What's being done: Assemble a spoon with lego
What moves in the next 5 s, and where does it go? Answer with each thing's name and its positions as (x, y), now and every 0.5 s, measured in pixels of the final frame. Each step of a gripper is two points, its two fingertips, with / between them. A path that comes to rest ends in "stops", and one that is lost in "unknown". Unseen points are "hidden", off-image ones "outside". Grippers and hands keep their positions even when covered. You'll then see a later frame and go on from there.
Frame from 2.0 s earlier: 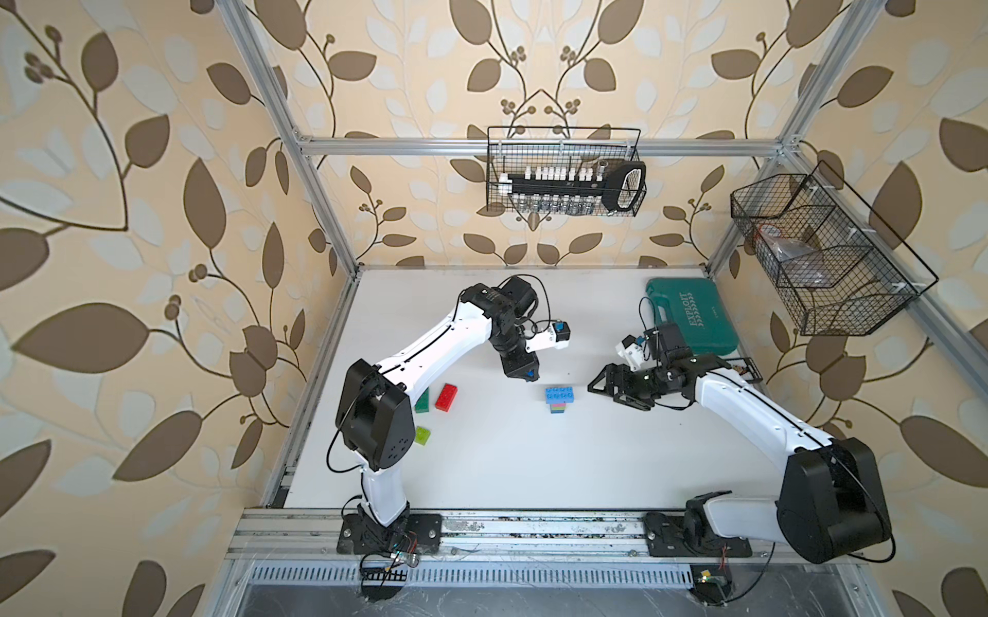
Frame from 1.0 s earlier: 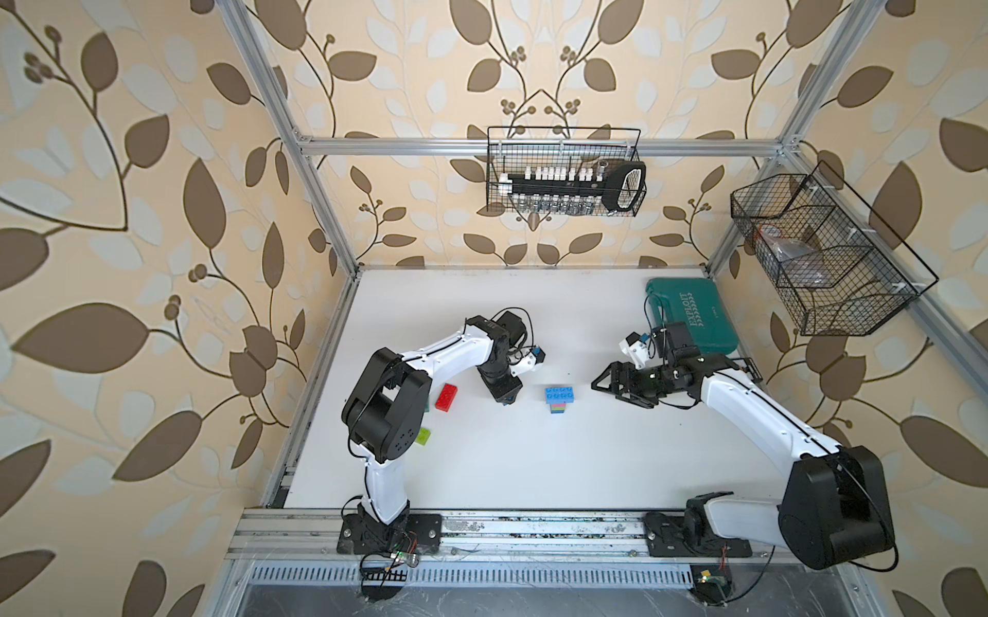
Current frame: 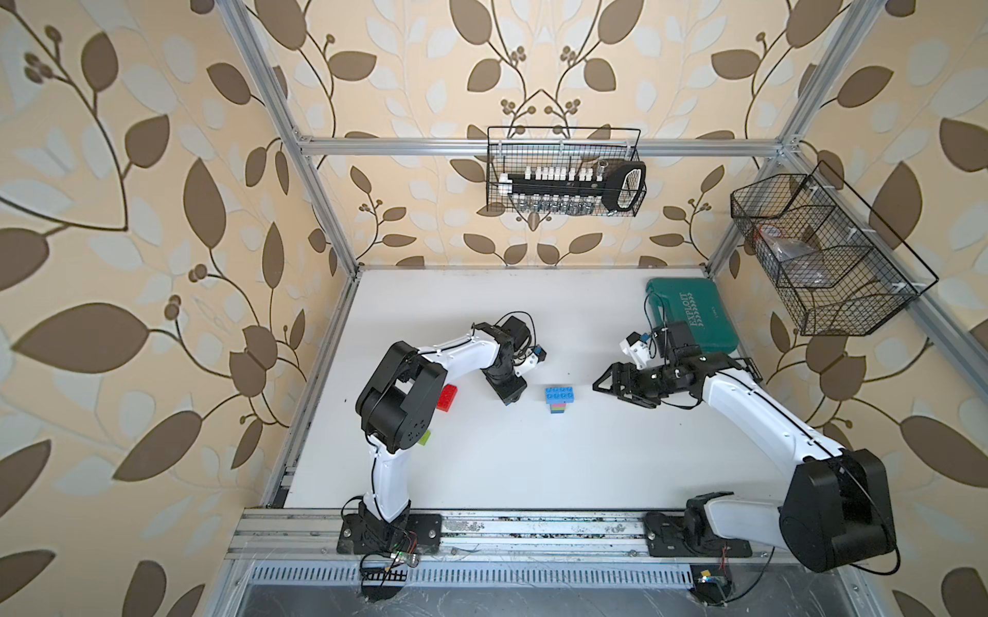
robot's left gripper: (508, 389)/(516, 400) (509, 392)/(515, 401) (529, 364)/(532, 376) (552, 373)/(553, 386) (555, 382)/(555, 394) stops
robot's right gripper: (594, 387)/(617, 396) (591, 386)/(612, 396) (577, 395)/(595, 407) (566, 393)/(582, 406) (564, 392)/(577, 404) (561, 392)/(574, 404) stops

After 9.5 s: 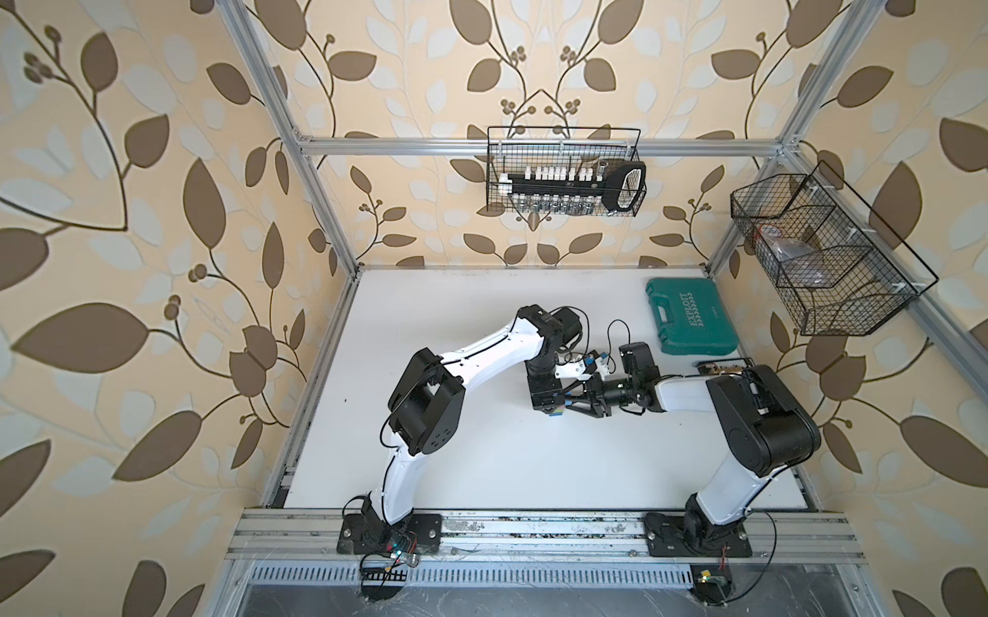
red lego brick: hidden hidden (446, 396) (446, 396) (446, 396) (450, 399) (466, 403) (478, 405) stops
robot's left gripper: (542, 377)/(549, 413) (539, 373)/(547, 410) (505, 344)/(522, 379) (398, 319)/(439, 323) (361, 356)/(402, 344) (362, 361)/(402, 348) (368, 360)/(407, 347) (375, 360)/(413, 348) (378, 363)/(416, 351) stops
robot's right gripper: (560, 397)/(567, 406) (562, 392)/(572, 405) (582, 381)/(596, 393) (512, 375)/(538, 370) (447, 396)/(475, 389) (433, 387)/(461, 381) (461, 397)/(486, 386) (468, 402)/(487, 392) (468, 403)/(479, 396) (476, 398)/(477, 398) (464, 404)/(481, 389)

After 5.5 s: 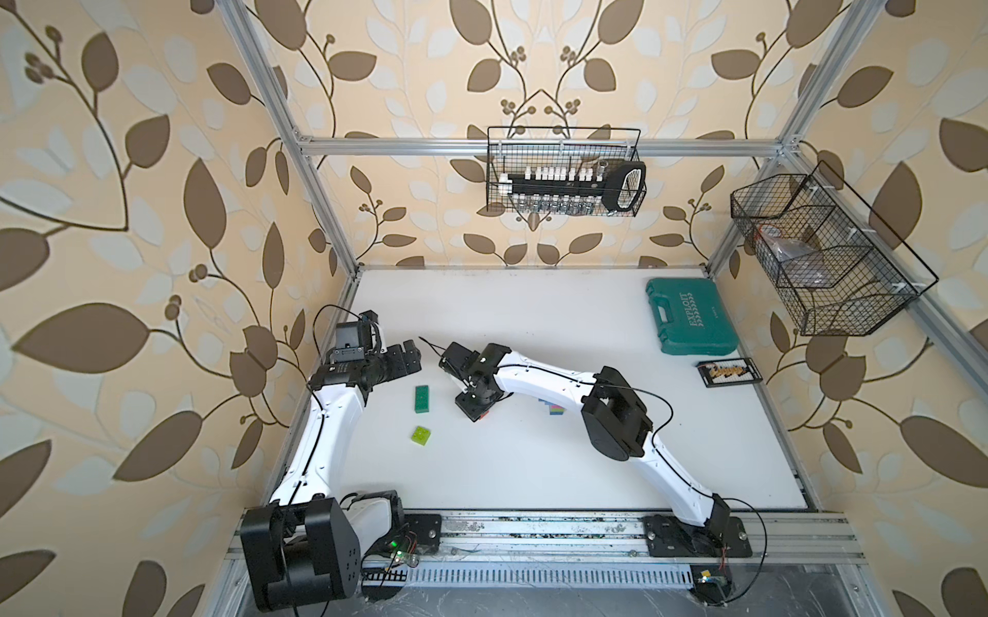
red lego brick: (479, 409) (479, 403) (576, 330) (582, 389) (589, 384) (595, 380) (595, 379) (597, 381) (599, 381) hidden (577, 388)
robot's left gripper: (381, 366)/(419, 354) (386, 367)/(423, 355) (431, 373)/(463, 364) (467, 388)/(497, 379) (469, 389)/(498, 380) (471, 394)/(501, 384) (469, 399)/(499, 389) stops
robot's right gripper: (468, 414)/(483, 401) (475, 403)/(481, 396) (577, 343)/(583, 334) (587, 396)/(587, 385) (567, 400)/(566, 390) (598, 388)/(601, 379) (596, 385)/(600, 378) (590, 382)/(598, 370) (588, 380)/(593, 374) (586, 371)/(588, 362) (574, 393)/(572, 383)

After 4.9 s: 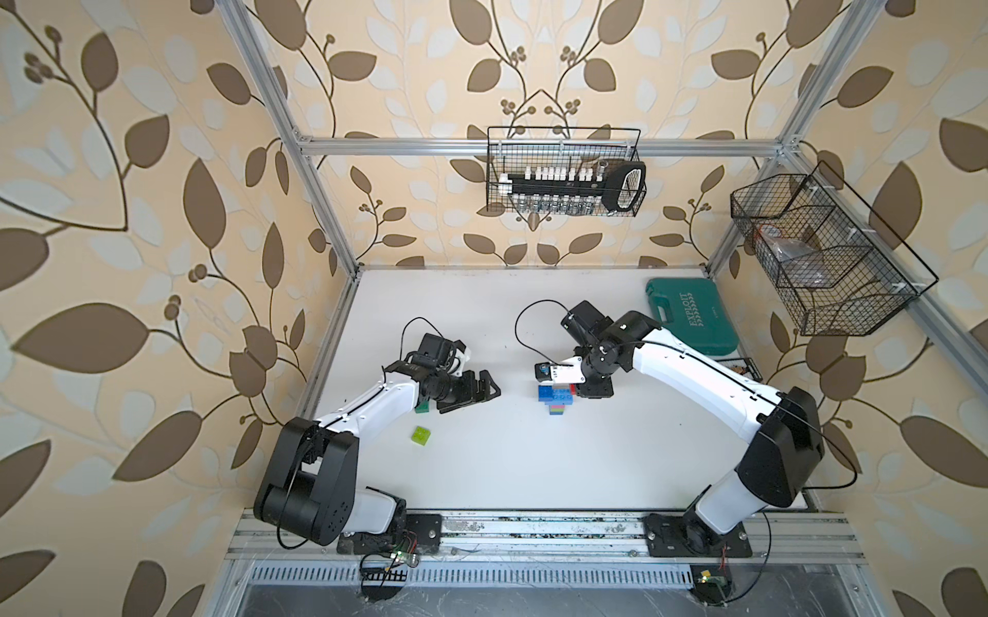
robot's right gripper: (578, 392)/(577, 382) (562, 392)/(560, 383) (561, 395)/(560, 385) stops

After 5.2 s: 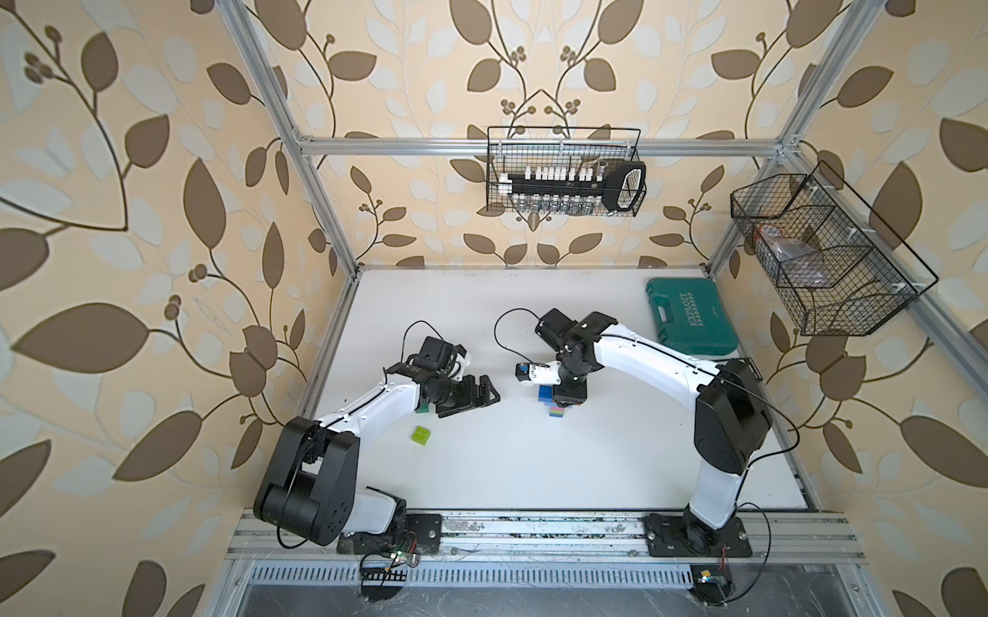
dark green lego brick: (421, 400) (421, 400) (421, 400) (421, 400) hidden hidden (539, 331) (569, 376) (564, 385) stops
robot's left gripper: (467, 407)/(499, 399) (451, 393)/(483, 381) (357, 362)/(380, 332) (340, 385)/(360, 352) (339, 391)/(359, 357) (347, 388)/(367, 356) (398, 377)/(425, 356) (452, 398)/(482, 396) (456, 400)/(486, 399) stops
robot's right gripper: (560, 405)/(561, 388) (554, 389)/(559, 356) (477, 397)/(493, 367) (419, 408)/(446, 387) (413, 400)/(435, 385) (432, 395)/(439, 388) (543, 337)/(549, 327) (572, 396)/(573, 385) (563, 394)/(564, 384) stops

